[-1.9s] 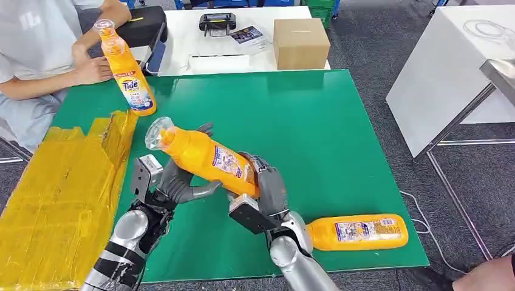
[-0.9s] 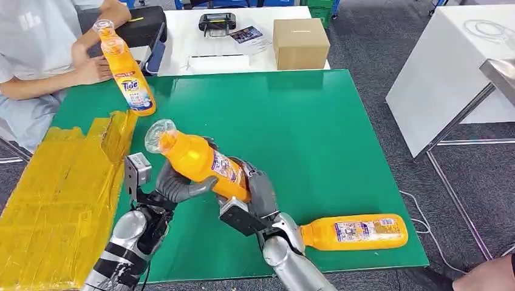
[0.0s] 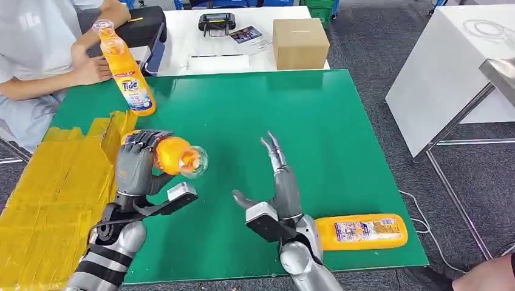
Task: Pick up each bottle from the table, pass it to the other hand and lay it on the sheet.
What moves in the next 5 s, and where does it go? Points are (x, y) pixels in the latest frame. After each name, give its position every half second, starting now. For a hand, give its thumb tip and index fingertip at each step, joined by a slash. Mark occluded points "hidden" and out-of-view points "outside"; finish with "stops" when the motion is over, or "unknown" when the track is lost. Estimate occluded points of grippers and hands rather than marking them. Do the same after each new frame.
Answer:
orange detergent bottle: (161, 153) (99, 178) (89, 188) (82, 192) (88, 183) (86, 188) (87, 189) (87, 189) (87, 189) (87, 189) (66, 199)
left robot hand: (174, 173)/(173, 133) (113, 191)/(119, 159) (105, 201)/(110, 169) (98, 208)/(103, 174) (100, 205)/(101, 165) (103, 208)/(91, 167) (107, 210)/(66, 166) (117, 210)/(74, 156) (143, 215)/(104, 154) (153, 218)/(116, 154) (158, 220)/(121, 155)
right robot hand: (233, 192)/(262, 139) (262, 187)/(301, 133) (265, 187)/(304, 134) (267, 187)/(307, 134) (267, 187)/(306, 134) (267, 194)/(299, 140) (269, 217)/(279, 162) (289, 238)/(287, 184) (321, 256)/(313, 203) (346, 258)/(337, 205) (363, 253)/(356, 205)
human hand on the left: (106, 57)/(114, 68) (105, 59)/(113, 68) (106, 59)/(114, 68) (107, 59)/(115, 69) (108, 61)/(116, 70) (108, 61)/(117, 70) (108, 59)/(116, 68) (107, 59)/(115, 68) (107, 59)/(115, 68) (86, 120)/(76, 129) (58, 175)/(42, 197)
human hand on the right: (91, 63)/(89, 72) (90, 63)/(88, 72) (91, 63)/(89, 72) (92, 63)/(90, 73) (93, 64)/(90, 74) (92, 65)/(90, 74) (92, 63)/(90, 72) (92, 63)/(90, 72) (92, 63)/(91, 73) (95, 67)/(97, 76) (96, 68)/(99, 77)

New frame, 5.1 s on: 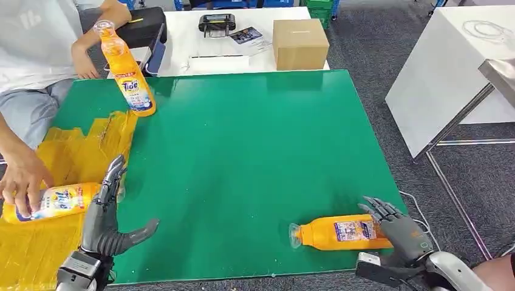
orange detergent bottle: (60, 201) (74, 120) (86, 71) (92, 71) stops
orange detergent bottle: (351, 232) (349, 226) (341, 219) (323, 195) (304, 165) (264, 168) (223, 177) (222, 179) (221, 181) (220, 182) (208, 179)
left robot hand: (159, 220)/(122, 155) (161, 218)/(126, 152) (167, 222)/(138, 153) (187, 225)/(170, 160) (209, 217)/(199, 159) (211, 206)/(204, 150) (215, 199)/(210, 144) (218, 197)/(213, 146) (221, 195)/(216, 149) (223, 195)/(218, 150) (216, 193)/(212, 150)
right robot hand: (366, 252)/(359, 205) (370, 247)/(362, 205) (366, 242)/(358, 203) (343, 223)/(346, 185) (313, 200)/(333, 161) (275, 204)/(294, 165) (239, 214)/(252, 174) (235, 216)/(249, 177) (231, 217)/(246, 179) (227, 219)/(243, 179) (225, 222)/(246, 169)
human hand on the left: (52, 185)/(35, 211) (71, 119)/(75, 138) (84, 79)/(94, 93) (87, 74)/(93, 85) (95, 64)/(106, 73) (103, 64)/(113, 72) stops

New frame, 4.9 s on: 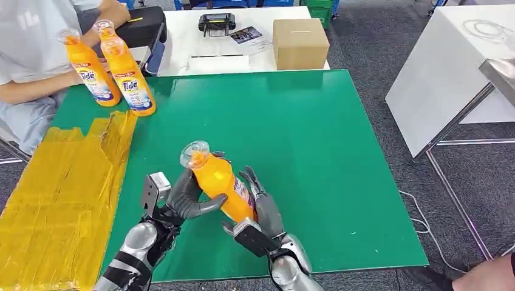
orange detergent bottle: (220, 182) (158, 163) (96, 181) (65, 191) (65, 194) (66, 196) (66, 196) (74, 205) (81, 211) (85, 211) (94, 197)
left robot hand: (226, 196)/(223, 153) (176, 178)/(171, 141) (124, 193)/(125, 158) (96, 202)/(100, 169) (94, 205)/(100, 171) (92, 208)/(100, 174) (92, 208)/(100, 174) (101, 217)/(108, 182) (109, 223)/(115, 187) (112, 225)/(119, 188) (120, 221)/(125, 184)
right robot hand: (223, 224)/(241, 172) (236, 211)/(270, 159) (250, 202)/(289, 151) (257, 197)/(301, 147) (258, 199)/(301, 148) (260, 200)/(302, 149) (260, 200)/(303, 149) (260, 201)/(301, 149) stops

